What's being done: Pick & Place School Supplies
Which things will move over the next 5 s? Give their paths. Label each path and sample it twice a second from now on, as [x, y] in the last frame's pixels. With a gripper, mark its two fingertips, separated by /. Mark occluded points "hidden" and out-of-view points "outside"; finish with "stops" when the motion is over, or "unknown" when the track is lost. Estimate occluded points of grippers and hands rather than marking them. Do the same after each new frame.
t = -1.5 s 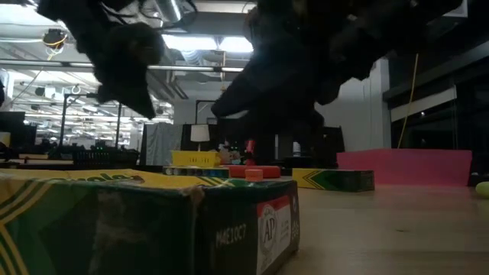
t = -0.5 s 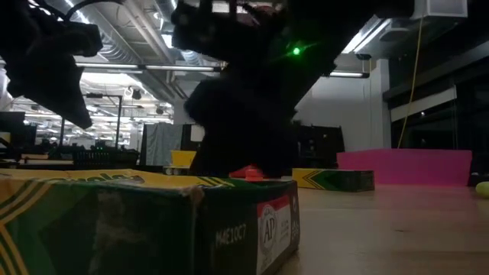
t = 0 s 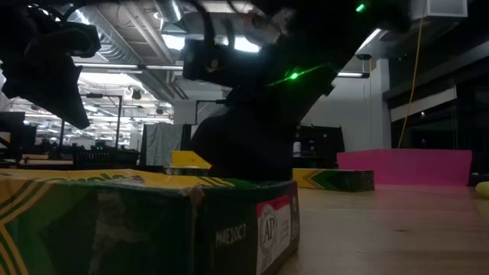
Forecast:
robot's left gripper: [86, 128]/[87, 128] [85, 129]/[85, 129] [83, 129]/[84, 129] [84, 129]/[84, 129] [79, 131]/[80, 131] [74, 134]/[75, 133] [74, 133]/[75, 133] [101, 141]/[102, 140] [160, 140]/[161, 140] [176, 156]/[177, 156] [175, 172]/[176, 171]
robot's right gripper: [209, 192]/[219, 177] [210, 190]/[212, 187] [215, 185]/[215, 185] [216, 191]/[219, 188] [212, 201]/[215, 197] [208, 195]/[212, 191] [213, 176]/[214, 176] [237, 84]/[238, 84] [228, 95]/[232, 96] [217, 163]/[225, 163] [223, 193]/[234, 195]

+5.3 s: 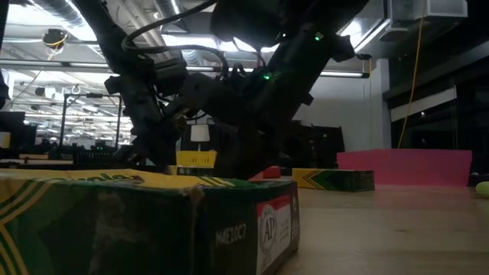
green and yellow crayon box: [196, 174] [196, 174] [195, 174] [197, 164] [199, 157] [207, 163] [214, 169] [220, 174] [217, 171] [188, 153] [181, 148]
robot's left gripper: [173, 175]/[174, 174] [173, 175]/[174, 174] [164, 177]/[165, 177] [158, 178]/[159, 178] [168, 177]/[170, 176] [179, 169]/[180, 168] [190, 153]/[191, 153] [190, 154]/[191, 153] [185, 169]/[186, 168] [167, 179]/[169, 178] [169, 178]/[170, 178]
robot's right gripper: [218, 194]/[228, 196] [213, 195]/[222, 197] [202, 180]/[211, 183] [204, 116]/[212, 121] [205, 112]/[213, 116] [210, 116]/[218, 120] [235, 134]/[243, 136] [247, 137]/[256, 139] [256, 102]/[265, 106] [269, 100]/[279, 104] [232, 95]/[241, 101]

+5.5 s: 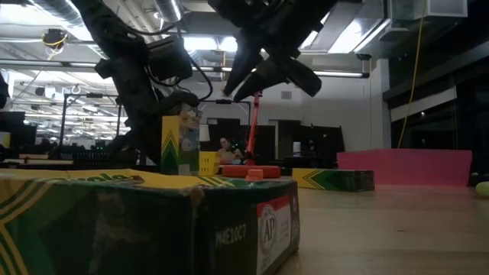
robot's left gripper: [170, 172]/[171, 171] [146, 145]/[147, 145] [146, 131]/[147, 131] [148, 131]/[149, 130] [147, 131]/[148, 130] [147, 131]/[148, 130] [154, 124]/[155, 123] [163, 99]/[164, 96] [151, 86]/[154, 79] [113, 145]/[124, 136] [125, 156]/[133, 150]
robot's right gripper: [226, 93]/[234, 99] [195, 80]/[205, 91] [191, 87]/[208, 106] [187, 95]/[200, 111] [180, 106]/[190, 117] [181, 105]/[183, 107] [186, 75]/[191, 82] [246, 110]/[265, 124] [272, 61]/[287, 71] [299, 22]/[310, 34] outside/[322, 5]

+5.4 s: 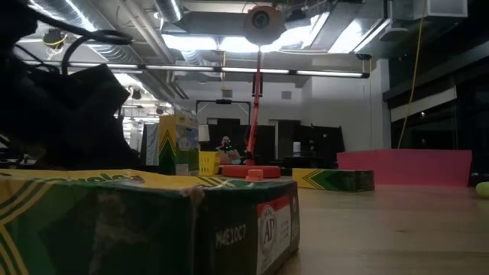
green and yellow crayon box: [179, 148] [179, 148] [179, 148] [179, 148] [179, 148] [181, 129] [182, 118] hidden hidden hidden hidden
robot's left gripper: [131, 195]/[143, 192] [137, 189]/[150, 189] [151, 177]/[171, 174] [151, 166]/[172, 163] [167, 154]/[190, 152] [175, 159]/[183, 157] [186, 86]/[193, 81] outside outside outside outside

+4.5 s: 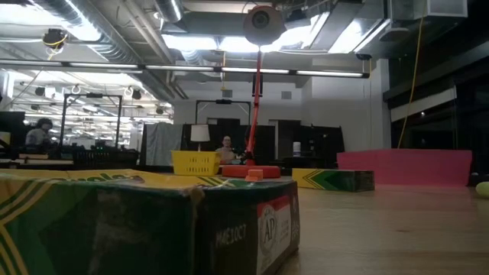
green and yellow crayon box: hidden hidden hidden hidden hidden hidden hidden hidden [350, 43] [373, 91] [374, 114]
robot's left gripper: outside outside outside outside outside outside outside outside outside outside [173, 2]/outside
robot's right gripper: outside outside outside outside outside outside outside outside [347, 49]/[352, 50] [369, 102]/[376, 103] [370, 122]/[375, 123]

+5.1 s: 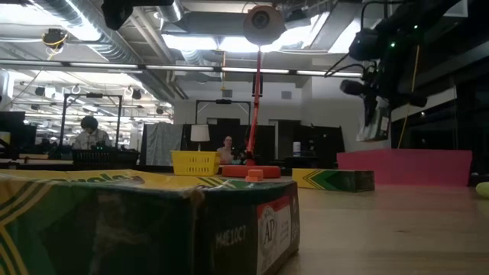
green and yellow crayon box: [374, 118] [369, 126] [364, 134] [361, 138] hidden hidden hidden hidden hidden hidden hidden
robot's left gripper: [173, 2]/outside [174, 0]/outside outside outside outside [164, 38]/[168, 24] [162, 43]/[168, 30] [150, 49]/[155, 37] [142, 40]/[147, 26] [140, 36]/[143, 22] [138, 26]/[138, 19]
robot's right gripper: [369, 124]/[375, 125] [356, 132]/[362, 133] [359, 136]/[365, 137] [351, 135]/[363, 138] [334, 125]/[345, 132] [353, 124]/[365, 130] [343, 100]/[361, 112] [365, 87]/[366, 88] [345, 123]/[345, 123] [362, 124]/[362, 124] [370, 120]/[370, 120]

